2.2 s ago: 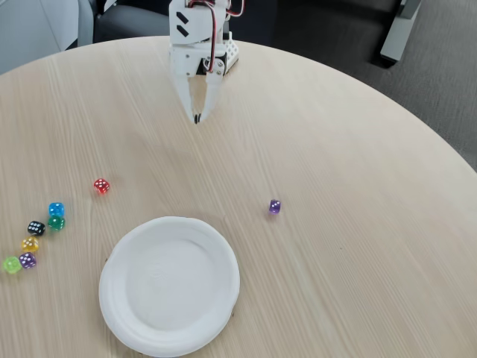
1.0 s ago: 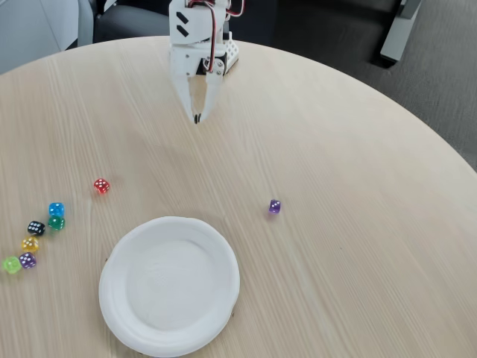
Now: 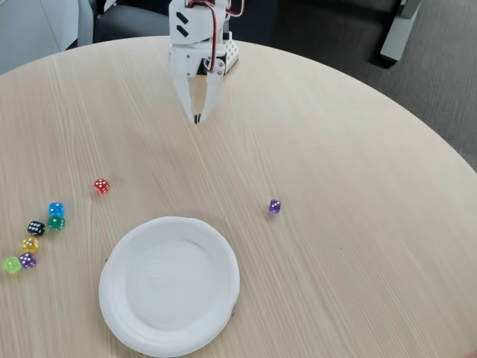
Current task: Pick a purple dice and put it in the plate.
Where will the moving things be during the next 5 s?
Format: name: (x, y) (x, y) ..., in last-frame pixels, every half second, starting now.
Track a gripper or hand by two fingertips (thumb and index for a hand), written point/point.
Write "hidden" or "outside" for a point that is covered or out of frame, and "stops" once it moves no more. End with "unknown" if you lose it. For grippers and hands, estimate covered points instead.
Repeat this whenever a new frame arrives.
small purple die: (275, 207) (275, 207) (275, 207) (275, 207) (275, 207) (275, 207) (275, 207) (274, 208) (287, 203) (304, 195) (314, 191)
gripper: (202, 120)/(202, 120) (203, 117)/(203, 117) (203, 145)/(199, 146) (233, 165)/(231, 167) (280, 156)/(276, 161) (278, 173)/(268, 185) (286, 185)/(270, 201) (257, 201)/(236, 214) (259, 201)/(238, 214) (290, 188)/(274, 204) (271, 163)/(253, 180)

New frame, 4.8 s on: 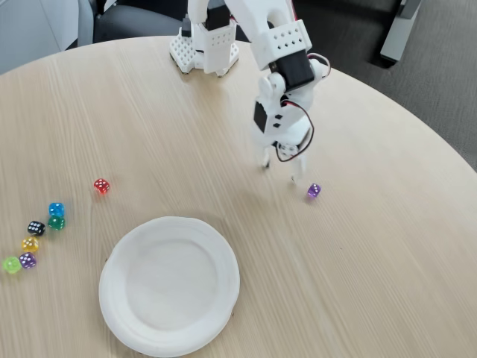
gripper: (278, 174)/(261, 190) (280, 176)/(263, 193) (303, 202)/(285, 222) (305, 206)/(285, 227) (272, 218)/(244, 236) (299, 209)/(276, 228) (326, 195)/(310, 216) (325, 194)/(307, 215) (316, 188)/(296, 209) (315, 189)/(297, 208) (308, 192)/(290, 213)

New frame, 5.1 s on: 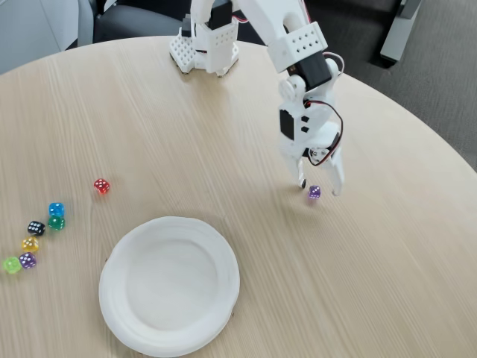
small purple die: (315, 192) (313, 192) (309, 191) (309, 190) (314, 181) (288, 181) (214, 195) (176, 199) (176, 212) (175, 226) (175, 231)
human hand: outside outside outside outside outside outside (443, 357)/(407, 357) (421, 357)/(379, 356) (416, 353)/(372, 354) (411, 348)/(366, 352) (412, 354)/(366, 355)
gripper: (308, 192)/(293, 210) (308, 192)/(298, 202) (308, 191)/(303, 196) (308, 191)/(305, 194) (332, 181)/(329, 184) (305, 183)/(300, 185) (218, 198)/(212, 199) (188, 202)/(183, 203) (189, 216)/(184, 218) (187, 226)/(182, 227) (185, 234)/(175, 237)

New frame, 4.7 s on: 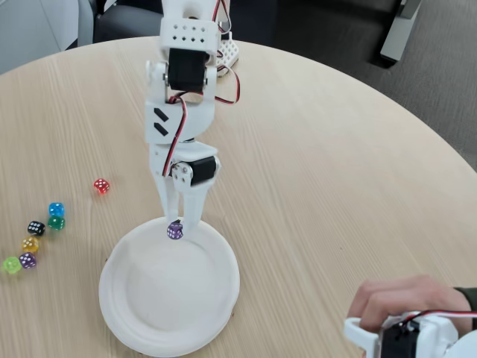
small purple die: (175, 230) (174, 231) (192, 255) stops
human hand: (410, 349)/(364, 354) (414, 356)/(367, 356) (425, 357)/(382, 356) outside outside outside outside outside outside outside outside
gripper: (185, 233)/(179, 235) (185, 234)/(179, 235) (186, 233)/(183, 234) (193, 166)/(193, 166) (200, 81)/(200, 81) (201, 106)/(201, 106) (199, 118)/(198, 119) stops

